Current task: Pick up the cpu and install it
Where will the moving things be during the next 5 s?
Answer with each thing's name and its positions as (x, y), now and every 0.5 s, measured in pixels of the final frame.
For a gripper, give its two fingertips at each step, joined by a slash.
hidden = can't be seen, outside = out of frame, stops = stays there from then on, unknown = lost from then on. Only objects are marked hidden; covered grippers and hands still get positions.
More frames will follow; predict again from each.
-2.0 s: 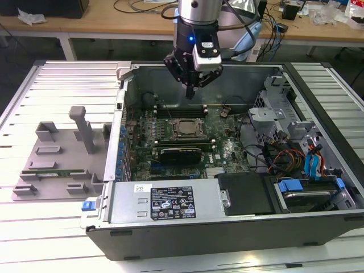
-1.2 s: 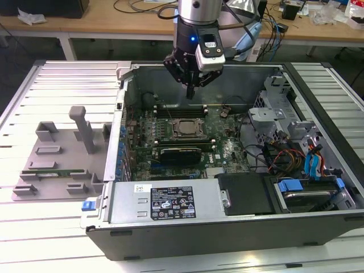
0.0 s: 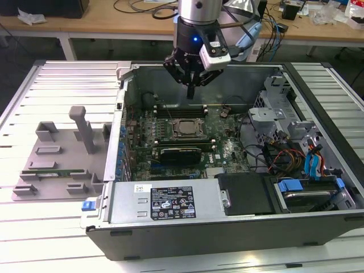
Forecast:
gripper: (191, 97)/(190, 97) (191, 97)/(190, 97) (191, 97)/(191, 97) (191, 97)/(191, 97) (190, 97)/(190, 97) (188, 97)/(188, 97) (186, 97)/(186, 97) (183, 97)/(183, 97) (179, 97)/(179, 97) (177, 97)/(177, 97) (175, 97)/(174, 97)

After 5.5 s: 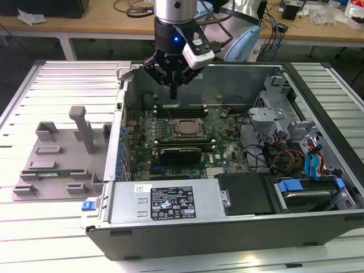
gripper: (173, 97)/(173, 97) (171, 98)/(171, 98) (167, 99)/(167, 99) (166, 102)/(166, 102) (166, 103)/(166, 103) (165, 105)/(165, 105) (164, 107)/(164, 107) (163, 109)/(163, 109) (163, 111)/(163, 111) (162, 113)/(162, 113) (162, 114)/(161, 114)

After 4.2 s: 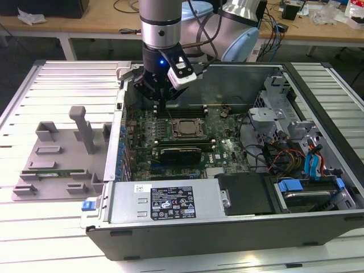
gripper: (163, 111)/(162, 111) (162, 113)/(162, 113) (161, 114)/(161, 114) (160, 111)/(160, 111) (160, 108)/(160, 108) (160, 106)/(159, 106) (160, 106)/(159, 106) (160, 106)/(160, 106) (163, 106)/(163, 106) (166, 106)/(165, 106) (169, 106)/(168, 106)

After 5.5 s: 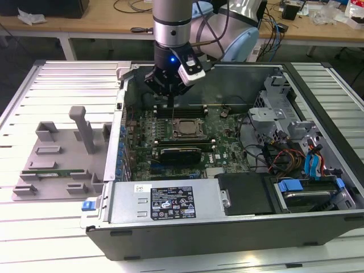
metal CPU socket lever: (173, 111) (176, 112) (179, 113) (182, 114) (184, 114) (184, 114) (184, 114) (184, 114) (184, 115) (184, 117) (185, 119)
gripper: (171, 106)/(171, 106) (174, 106)/(174, 106) (176, 106)/(175, 106) (178, 106)/(177, 106) (180, 108)/(180, 108) (181, 109)/(181, 109) (182, 110)/(181, 110) (184, 112)/(184, 112) (186, 113)/(185, 113) (189, 115)/(189, 115) (190, 117)/(190, 117)

